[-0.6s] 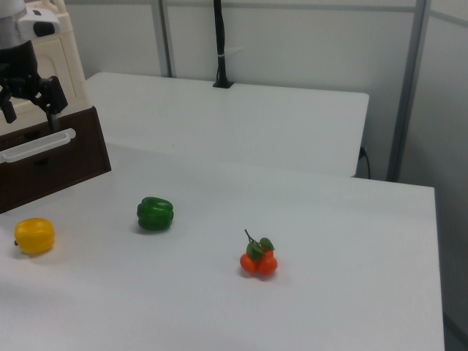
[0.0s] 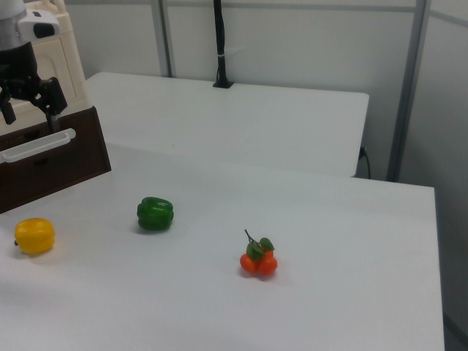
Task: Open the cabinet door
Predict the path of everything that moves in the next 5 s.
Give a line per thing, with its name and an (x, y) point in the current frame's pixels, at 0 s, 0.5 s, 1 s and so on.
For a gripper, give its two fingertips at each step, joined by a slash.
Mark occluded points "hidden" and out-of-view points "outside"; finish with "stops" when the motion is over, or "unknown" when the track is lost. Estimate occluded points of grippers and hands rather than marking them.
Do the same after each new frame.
gripper: (54, 131)/(14, 124) (50, 130)/(7, 123) (23, 125)/outside outside outside outside outside outside outside outside outside

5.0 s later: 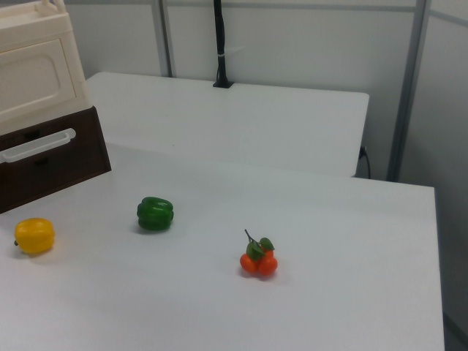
cream cabinet door: (16, 83) (18, 85) (22, 87) (35, 89) (43, 90) (50, 91) (53, 91) (59, 90) (65, 90) stops
gripper: outside outside outside (22, 112)/(4, 115) (64, 115)/(39, 118) (77, 105)/(32, 110) (63, 95)/(17, 100) (73, 95)/(29, 99) (104, 96)/(60, 100) (128, 92)/(86, 96) (106, 120)/(56, 117)

